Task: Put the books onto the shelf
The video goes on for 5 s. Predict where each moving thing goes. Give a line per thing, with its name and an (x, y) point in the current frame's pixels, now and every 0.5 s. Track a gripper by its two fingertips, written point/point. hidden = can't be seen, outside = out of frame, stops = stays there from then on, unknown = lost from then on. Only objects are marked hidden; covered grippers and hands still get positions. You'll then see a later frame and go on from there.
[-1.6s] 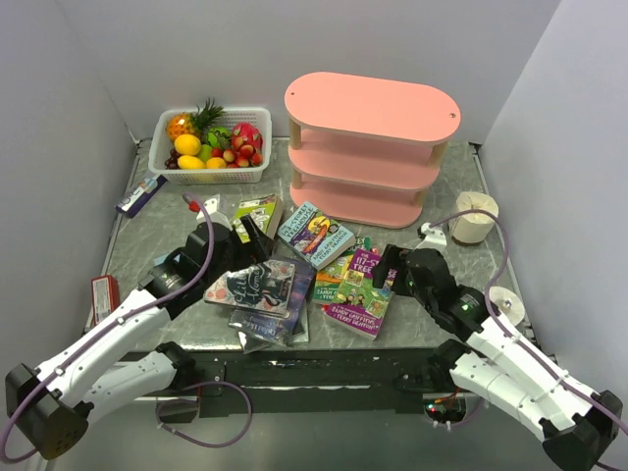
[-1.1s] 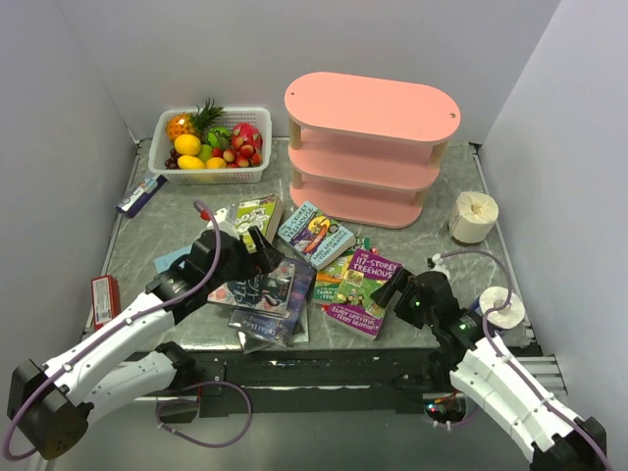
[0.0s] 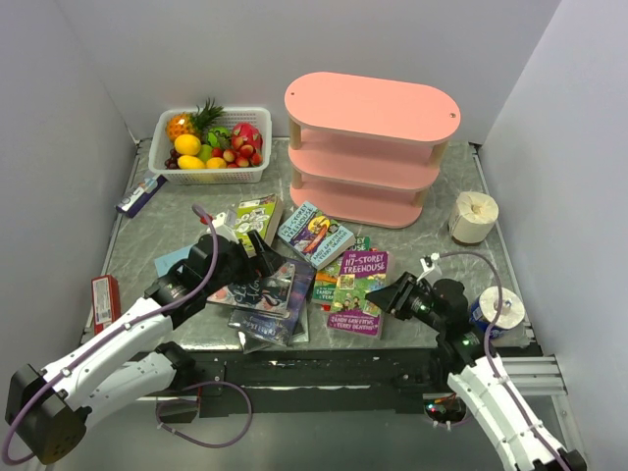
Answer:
purple Treehouse book: (358, 292) (349, 288) (340, 284) (339, 283) (334, 257) (313, 209) (299, 169) (306, 173) (325, 162) (355, 132) (368, 99)
robot's left gripper: (258, 266)/(284, 258) (263, 256)/(287, 250) (291, 258)/(306, 263) (308, 266)/(309, 269) (301, 241)/(302, 243) (282, 197)/(285, 198) (262, 164)/(264, 165) (271, 167)/(272, 168) (276, 172)/(278, 173) (235, 187)/(255, 174) (228, 197)/(250, 182)
robot's right gripper: (366, 295)/(372, 298) (360, 291)/(364, 291) (348, 280)/(349, 281) (346, 279)/(347, 279) (355, 247)/(367, 242) (362, 223)/(369, 224) (360, 231)/(361, 236) (353, 216)/(345, 218) (330, 199)/(329, 200) (367, 155)/(369, 158) (380, 115)/(383, 121)

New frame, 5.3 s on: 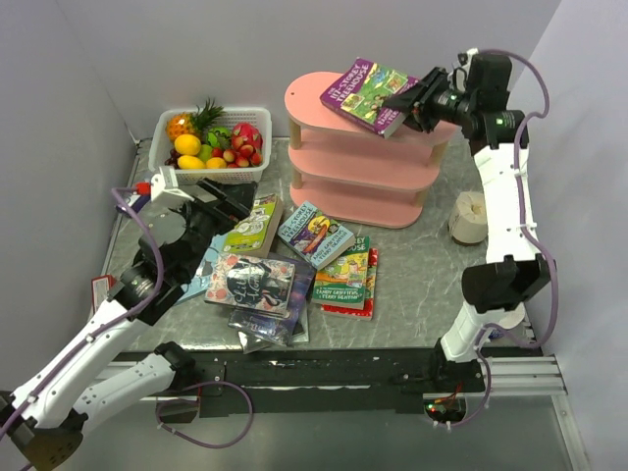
robot's left gripper: (231, 197)/(254, 182) (238, 198)/(262, 184) (256, 158)/(282, 145) (301, 104)/(321, 93) (317, 80)/(334, 70) (326, 86)/(336, 80) (322, 99)/(328, 96) (291, 104)/(303, 97) (281, 164)/(299, 157) (281, 258)/(286, 255) (265, 260)/(269, 258)
robot's right gripper: (384, 103)/(389, 112) (396, 100)/(411, 123) (418, 108)/(439, 128) (397, 139)/(415, 154) (398, 129)/(411, 140) (397, 120)/(409, 130) (398, 112)/(410, 122) (403, 108)/(421, 124) (368, 210)/(387, 217) (339, 247)/(354, 259) (328, 246)/(340, 262)

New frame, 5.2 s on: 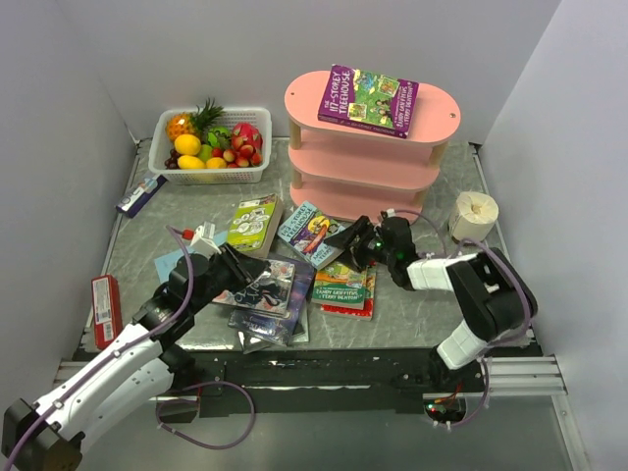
light blue Treehouse book: (316, 235) (320, 235) (341, 181) (362, 126) (379, 90) (385, 91) (390, 89) stops
robot's left gripper: (264, 264)/(267, 261) (246, 262)/(252, 258) (230, 235)/(240, 228) (237, 224)/(248, 217) (249, 215)/(261, 209) (254, 212)/(267, 206) (258, 212)/(270, 206) (259, 206)/(273, 199) (251, 122)/(276, 107) (262, 92)/(285, 78) (285, 86)/(301, 67)
robot's right gripper: (325, 241)/(334, 256) (333, 245)/(336, 248) (362, 215)/(366, 215) (404, 126)/(409, 127) (403, 97)/(404, 101) (405, 104)/(406, 108) (409, 95)/(413, 106) (420, 96)/(436, 119) (406, 115)/(440, 123) (417, 146)/(448, 160) (419, 165)/(452, 176)

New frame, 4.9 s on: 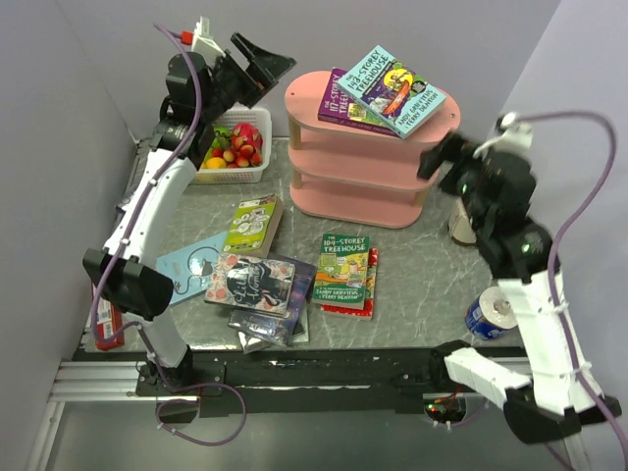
light blue Treehouse book: (391, 91) (391, 91) (391, 91) (390, 92) (390, 92) (390, 92) (387, 93) (381, 92) (378, 93) stops
robot's left gripper: (276, 80)/(294, 61) (314, 82)/(323, 76) (313, 80)/(325, 74) (295, 94)/(307, 89) (290, 91)/(302, 85) (290, 97)/(301, 91) (290, 99)/(302, 93) (290, 100)/(302, 93) (291, 101)/(303, 94) (290, 101)/(302, 94) (290, 61)/(299, 55)
robot's right gripper: (425, 152)/(462, 165) (408, 154)/(432, 163) (419, 130)/(432, 145) (407, 125)/(416, 140) (408, 122)/(418, 138) (413, 115)/(420, 128) (415, 116)/(417, 119) (411, 114)/(412, 117) (412, 109)/(414, 112) (409, 107)/(417, 121) (422, 105)/(432, 118)

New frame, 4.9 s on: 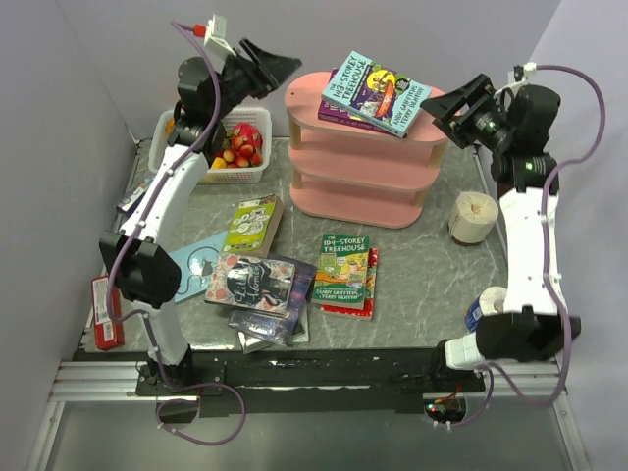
robot's left gripper: (289, 68)/(299, 61) (303, 74)/(305, 72) (312, 79)/(316, 76) (321, 89)/(325, 87) (319, 92)/(323, 90) (315, 96)/(319, 93) (313, 100)/(317, 98) (312, 102)/(316, 100) (290, 98)/(302, 90) (248, 152)/(263, 141) (295, 260)/(310, 256)
robot's right gripper: (422, 103)/(434, 119) (398, 112)/(410, 121) (401, 115)/(417, 126) (401, 118)/(416, 128) (402, 117)/(416, 127) (402, 110)/(413, 117) (402, 106)/(413, 113) (402, 103)/(413, 110) (418, 102)/(437, 116) (382, 198)/(398, 203) (357, 267)/(373, 273)

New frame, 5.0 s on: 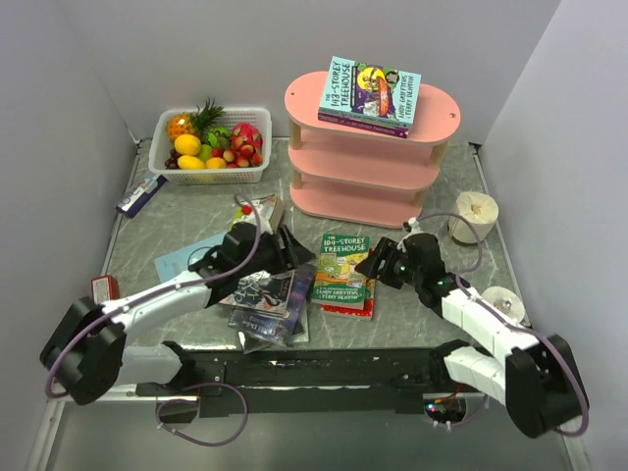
dark green Treehouse book: (341, 271) (341, 271) (341, 271) (341, 271) (341, 267) (342, 266) (332, 261) (325, 259) (327, 270) (330, 242) (334, 179)
floral Little Women book: (250, 284) (250, 284) (250, 284) (248, 284) (248, 286) (248, 287) (233, 290) (223, 292) stops
robot's left gripper: (298, 260)/(314, 255) (323, 268)/(331, 266) (333, 265)/(337, 264) (320, 263)/(323, 262) (322, 261)/(325, 259) (324, 259)/(327, 258) (286, 248)/(303, 241) (267, 236)/(283, 241) (281, 245)/(286, 255) (292, 244)/(289, 250) (287, 231)/(286, 233)
robot's right gripper: (356, 268)/(372, 274) (355, 275)/(371, 282) (353, 275)/(369, 282) (355, 275)/(373, 283) (353, 275)/(370, 283) (352, 275)/(356, 277) (348, 270)/(352, 271) (344, 264)/(346, 265) (349, 273)/(349, 273) (347, 280)/(347, 280) (346, 252)/(353, 246)

